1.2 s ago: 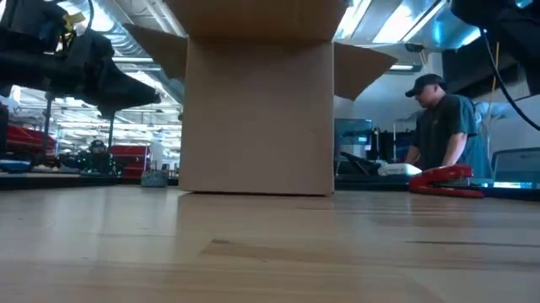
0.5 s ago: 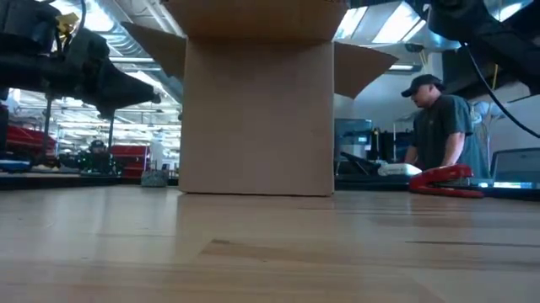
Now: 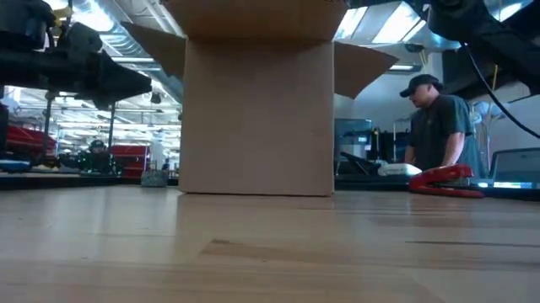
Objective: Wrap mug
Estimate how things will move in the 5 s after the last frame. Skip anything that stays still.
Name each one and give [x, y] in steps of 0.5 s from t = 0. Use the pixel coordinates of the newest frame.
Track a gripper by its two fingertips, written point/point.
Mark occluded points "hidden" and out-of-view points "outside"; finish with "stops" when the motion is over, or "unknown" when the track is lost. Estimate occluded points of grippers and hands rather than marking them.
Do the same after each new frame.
right gripper: outside outside outside outside outside outside [376, 28]/[382, 14] [399, 68]/[406, 51] [401, 87]/[409, 73] [403, 91]/[410, 81] [409, 75]/[411, 71]

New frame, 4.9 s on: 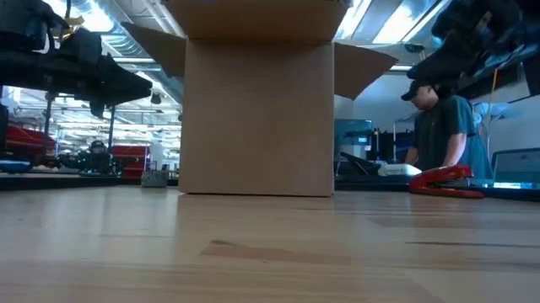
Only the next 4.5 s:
right gripper: [407, 76]/[409, 72] [417, 73]/[418, 69] [418, 78]/[419, 74] [413, 87]/[414, 82] stops

